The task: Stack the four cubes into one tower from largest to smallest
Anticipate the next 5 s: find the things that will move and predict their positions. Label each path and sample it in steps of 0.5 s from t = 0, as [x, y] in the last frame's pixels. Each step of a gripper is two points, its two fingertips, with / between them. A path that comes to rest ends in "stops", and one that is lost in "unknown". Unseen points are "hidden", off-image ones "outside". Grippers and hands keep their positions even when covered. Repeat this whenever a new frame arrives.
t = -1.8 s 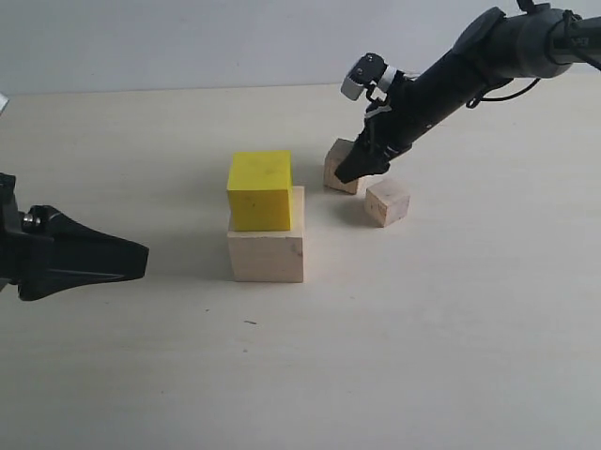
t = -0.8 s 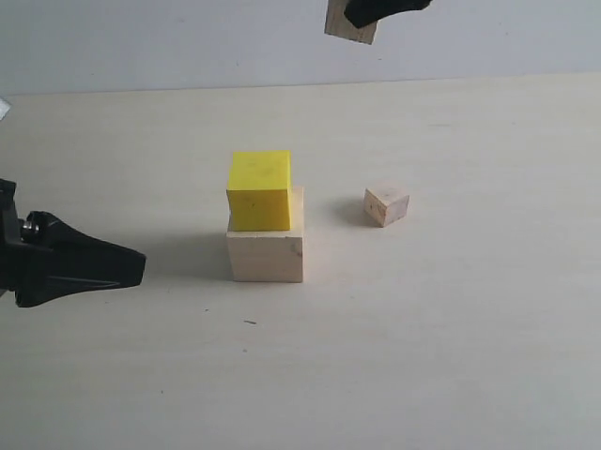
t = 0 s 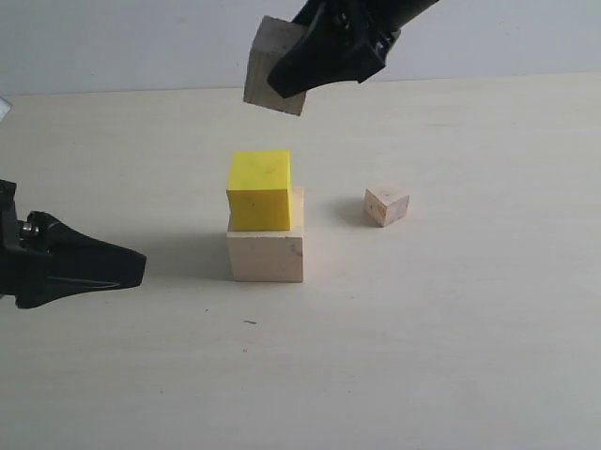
medium wooden cube: [277, 66] [268, 86] [261, 108] [258, 125] [256, 134] [254, 139] [255, 143] [254, 146] stops
robot's left gripper: [149, 273]/[149, 273] [149, 275]/[149, 275] [149, 279]/[149, 279] stops
robot's right gripper: [271, 83]/[282, 48] [260, 118]/[265, 76] [250, 132]/[253, 87] [255, 150]/[259, 108] [248, 152]/[252, 110] [249, 159]/[253, 117] [247, 164]/[251, 119] [243, 138]/[249, 90] [325, 42]/[340, 23] [415, 62]/[427, 56] [444, 74]/[450, 72]

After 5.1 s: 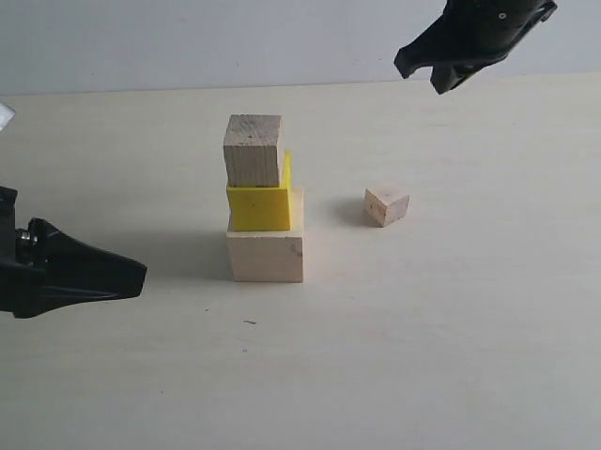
small wooden cube: [387, 203] [387, 203] [387, 203] [387, 203] [387, 203] [387, 203] [387, 203] [394, 206] [419, 126] [377, 55] [365, 34]
robot's left gripper: [149, 283]/[149, 283] [148, 278]/[148, 278] [147, 276]/[148, 277] [147, 276]/[148, 277] [147, 276]/[148, 277] [147, 276]/[148, 277] [147, 277]/[148, 277] [148, 278]/[148, 278] [148, 278]/[148, 278] [145, 268]/[145, 269] [143, 263]/[143, 263]
robot's right gripper: [437, 86]/[446, 82] [387, 155]/[415, 146] [363, 178]/[404, 157] [363, 195]/[402, 176] [363, 207]/[401, 187] [365, 205]/[401, 186] [368, 208]/[404, 188] [373, 208]/[400, 194] [403, 120]/[432, 109] [360, 47]/[376, 30] [339, 39]/[353, 21]

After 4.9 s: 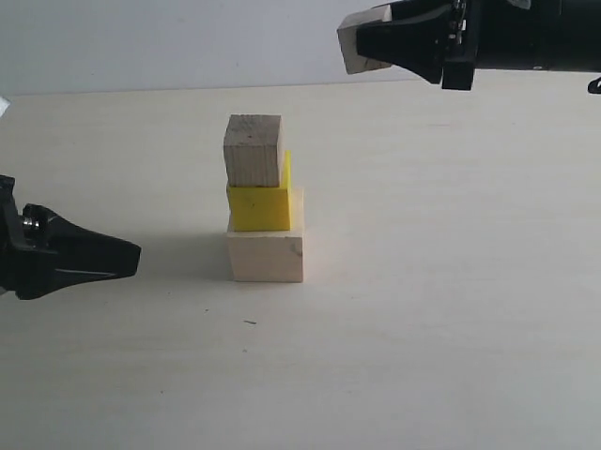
small wooden cube: [366, 38] [358, 18] [352, 2] hidden hidden [352, 1] [310, 37] [275, 66] [268, 62] [255, 72] [243, 90]
robot's left gripper: [143, 263]/[143, 263] [142, 261]/[143, 261] [140, 255]/[141, 256] [139, 253]/[140, 253] [133, 239]/[133, 239] [131, 236]/[132, 236] [137, 248]/[138, 249] [136, 245]/[136, 245] [134, 242]/[135, 242] [131, 236]/[132, 236] [131, 236]/[132, 236]
robot's right gripper: [351, 42]/[365, 23] [297, 43]/[310, 21] outside outside outside outside [289, 37]/[299, 9] [255, 80]/[263, 52] [252, 68]/[262, 41] [225, 83]/[236, 55] [229, 100]/[240, 74]

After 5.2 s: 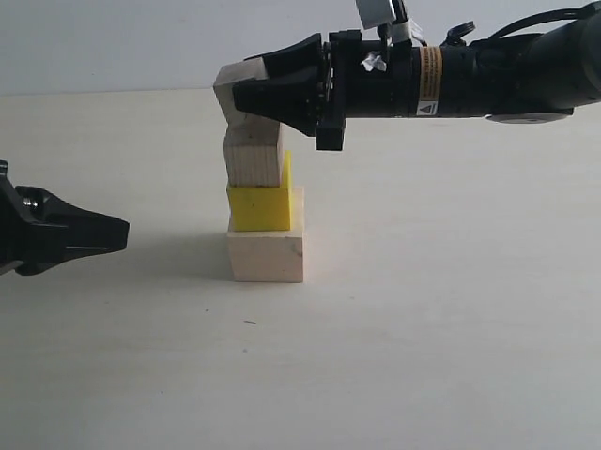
small wooden cube: [243, 92] [243, 97] [243, 102] [245, 105] [248, 109] stops
robot's left gripper: [131, 236]/[131, 236] [129, 234]/[130, 234] [129, 234]/[130, 234] [129, 234]/[130, 234] [129, 234]/[130, 234] [129, 234]/[130, 234] [116, 195]/[116, 195] [147, 130]/[148, 130] [193, 118]/[194, 118] [205, 120]/[205, 120] [219, 125]/[219, 125]
robot's right gripper: [229, 97]/[241, 72] [230, 101]/[241, 77] [230, 108]/[241, 84] [230, 108]/[241, 84] [228, 114]/[243, 80] [232, 73]/[249, 42] [286, 6]/[287, 6] [291, 71]/[291, 71] [286, 73]/[286, 73] [290, 109]/[290, 109] [287, 111]/[287, 111]

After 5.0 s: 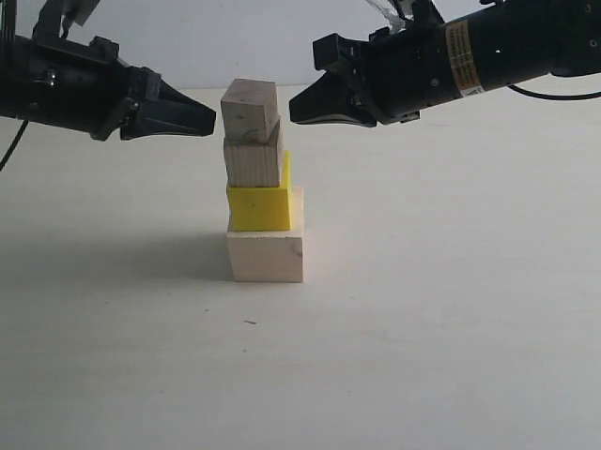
robot's left gripper: [218, 126]/[219, 126] [221, 119]/[221, 119] [222, 119]/[222, 119] [222, 121]/[223, 121] [224, 124]/[224, 124] [230, 132]/[230, 132] [235, 137]/[236, 137] [230, 129]/[230, 129] [228, 122]/[229, 122] stops
robot's right gripper: [287, 111]/[287, 111] [287, 111]/[287, 111] [287, 111]/[287, 111] [287, 111]/[287, 111] [287, 111]/[287, 111] [287, 111]/[287, 111] [282, 114]/[282, 114] [277, 95]/[277, 95] [279, 94]/[280, 94] [291, 121]/[291, 121] [291, 121]/[291, 121]

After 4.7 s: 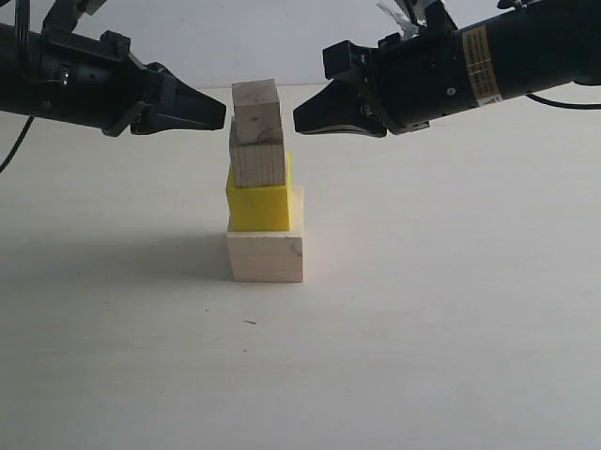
robot's right gripper: [291, 121]/[291, 121] [292, 120]/[292, 121] [296, 118]/[296, 118] [299, 116]/[299, 116] [285, 124]/[285, 124] [279, 128]/[279, 128] [279, 128]/[279, 128] [287, 122]/[288, 122] [288, 115]/[288, 115] [280, 111]/[280, 111] [279, 125]/[279, 125]

